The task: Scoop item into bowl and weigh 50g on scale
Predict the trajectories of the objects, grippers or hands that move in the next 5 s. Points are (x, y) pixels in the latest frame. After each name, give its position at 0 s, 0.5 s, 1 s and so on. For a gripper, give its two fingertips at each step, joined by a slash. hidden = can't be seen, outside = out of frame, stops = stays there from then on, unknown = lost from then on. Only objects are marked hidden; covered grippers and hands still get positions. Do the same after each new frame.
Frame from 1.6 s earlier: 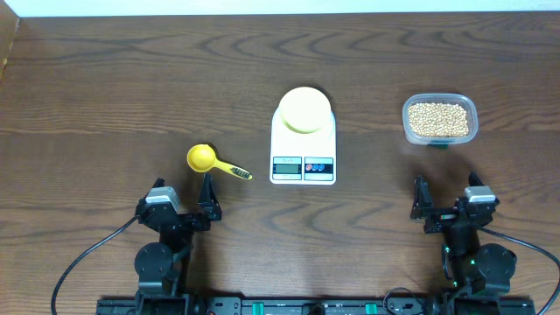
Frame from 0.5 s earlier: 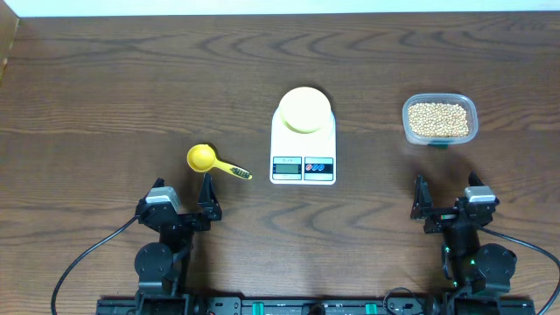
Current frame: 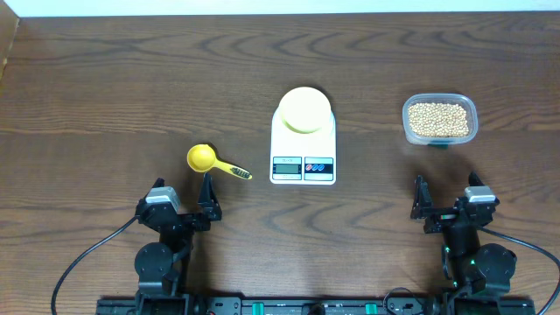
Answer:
robot's left gripper: (163, 180)/(207, 176) (163, 180)/(207, 176) (163, 180)/(207, 176) (163, 180)/(207, 176) (163, 180)/(207, 176) (163, 180)/(207, 176) (163, 180)/(206, 176) (155, 195)/(200, 187) (157, 189)/(203, 178) (192, 176)/(232, 169) (167, 186)/(192, 153)

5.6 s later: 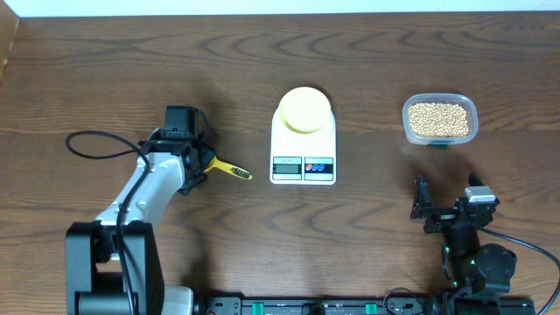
yellow measuring scoop: (214, 162) (214, 162) (214, 161) (212, 162) (202, 174) (204, 182) (205, 182) (206, 183) (209, 183) (213, 182) (237, 186)
robot's left gripper: (183, 179)/(201, 155) (189, 177)/(201, 159) (192, 173)/(198, 164) (189, 166)/(190, 165) (177, 177)/(178, 176) (180, 188)/(181, 187) (182, 189)/(183, 188) (183, 190)/(184, 189) (184, 191)/(185, 190) (192, 191)/(192, 190) (213, 192)/(214, 191)
robot's right gripper: (421, 177)/(468, 175) (421, 177)/(468, 175) (421, 177)/(469, 175) (421, 177)/(468, 175) (421, 177)/(469, 175) (420, 177)/(467, 175) (394, 191)/(411, 187) (396, 188)/(404, 188) (370, 171)/(378, 179) (267, 199)/(280, 197) (260, 197)/(267, 199)

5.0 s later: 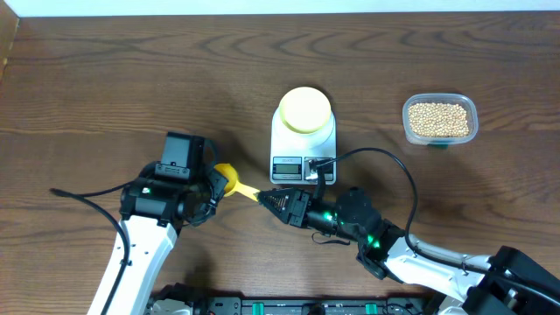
yellow measuring scoop: (237, 186) (243, 188) (249, 190) (255, 192) (260, 195) (265, 197) (285, 198) (344, 187) (368, 178) (379, 175) (387, 174)
robot's left gripper: (213, 192)/(214, 191) (231, 193)/(232, 192) (231, 193)/(232, 192) (231, 193)/(232, 192) (231, 193)/(232, 192) (230, 195)/(233, 190) (215, 208)/(235, 185) (211, 210)/(234, 183) (243, 173)/(244, 172) (285, 166)/(286, 166) (313, 173)/(314, 172)
robot's right gripper: (260, 197)/(267, 199) (257, 198)/(262, 200) (260, 195)/(261, 196) (258, 198)/(259, 199) (259, 196)/(259, 196) (260, 197)/(260, 197) (281, 204)/(281, 204) (359, 191)/(359, 191) (375, 186)/(375, 186) (384, 181)/(384, 181) (390, 184)/(390, 184)

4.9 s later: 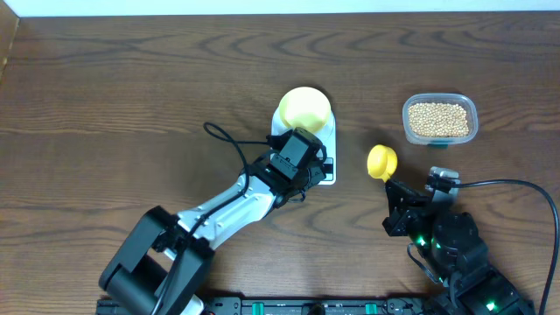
yellow measuring scoop: (387, 174) (387, 175) (388, 176) (389, 177) (389, 177) (389, 178) (386, 184) (383, 186) (374, 187) (369, 188) (370, 190)
robot's left gripper: (314, 170)/(315, 170) (310, 170)/(311, 170) (309, 164)/(311, 163) (308, 166)/(309, 165) (309, 165)/(310, 164) (297, 173)/(298, 173) (198, 178)/(244, 174) (182, 163)/(230, 188) (183, 170)/(229, 199) (197, 173)/(235, 209) (189, 167)/(226, 201)
robot's right gripper: (389, 182)/(389, 182) (390, 184)/(390, 184) (390, 184)/(390, 184) (392, 184)/(392, 184) (392, 184)/(392, 184) (392, 186)/(392, 186) (389, 191)/(389, 191) (387, 193)/(387, 193) (376, 192)/(376, 192) (374, 197)/(374, 197) (374, 197)/(374, 197)

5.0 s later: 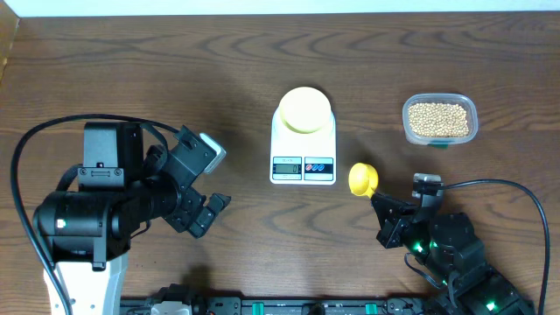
yellow measuring scoop: (370, 190) (370, 192) (371, 193) (371, 195) (371, 195) (372, 194) (381, 182) (403, 151) hidden hidden hidden
robot's left gripper: (189, 167)/(227, 201) (194, 163)/(231, 199) (197, 169)/(230, 207) (199, 164)/(231, 203) (205, 165)/(235, 203) stops
robot's right gripper: (374, 197)/(374, 197) (375, 199)/(375, 199) (375, 200)/(375, 200) (375, 202)/(375, 202) (375, 202)/(375, 202) (375, 202)/(375, 202) (381, 193)/(381, 193) (407, 145)/(407, 145) (453, 100)/(453, 100) (452, 106)/(452, 106) (446, 113)/(446, 113)

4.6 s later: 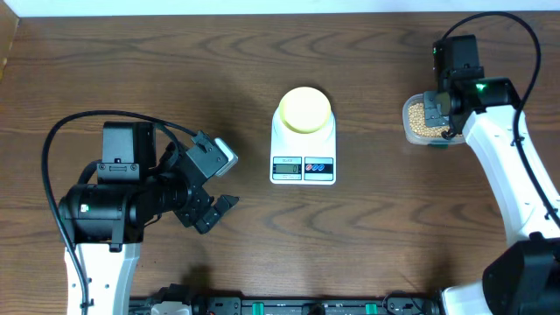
yellow measuring scoop: hidden hidden hidden hidden hidden (457, 122) (465, 123) (476, 122) (479, 118) (449, 107) (387, 94)
robot's right gripper: (453, 107)/(453, 107) (445, 112)/(445, 112) (452, 114)/(452, 114) (443, 118)/(443, 118) (442, 121)/(442, 121) (447, 124)/(447, 124) (465, 126)/(465, 126) (479, 126)/(479, 126) (484, 125)/(484, 125) (462, 115)/(462, 115) (394, 98)/(394, 98)

